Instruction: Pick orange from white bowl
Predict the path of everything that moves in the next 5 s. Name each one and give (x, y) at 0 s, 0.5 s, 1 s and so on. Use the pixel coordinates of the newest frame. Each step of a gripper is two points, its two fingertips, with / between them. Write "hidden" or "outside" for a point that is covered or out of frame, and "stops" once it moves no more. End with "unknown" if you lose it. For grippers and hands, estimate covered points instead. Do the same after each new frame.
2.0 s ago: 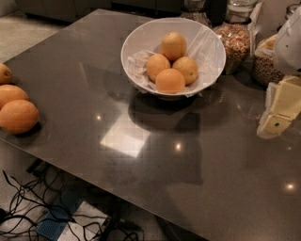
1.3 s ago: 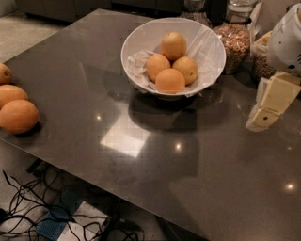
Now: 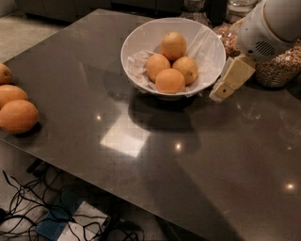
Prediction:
robot gripper: (214, 97)/(231, 32) (198, 82)/(224, 28) (185, 73)/(214, 28) (172, 67)/(203, 28) (160, 61)/(191, 29) (154, 57)/(186, 28) (153, 56)/(185, 28) (155, 54)/(186, 30) (159, 51)/(189, 31) (157, 49)/(188, 32) (155, 48)/(186, 35)

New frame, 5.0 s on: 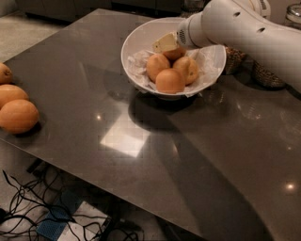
orange: (174, 46) (172, 46) (172, 46) (172, 45) (173, 44) (172, 44) (172, 44) (175, 38) (179, 32) (190, 29) (195, 32)
robot gripper: (155, 48)/(186, 35) (153, 49)/(184, 37) (152, 50)/(182, 38) (155, 50)/(179, 38) (158, 48)/(176, 39) (157, 48)/(175, 39) (157, 48)/(175, 39) (161, 44)/(178, 32) (165, 39)/(182, 26) (177, 39)/(190, 22) (184, 45)/(194, 24)

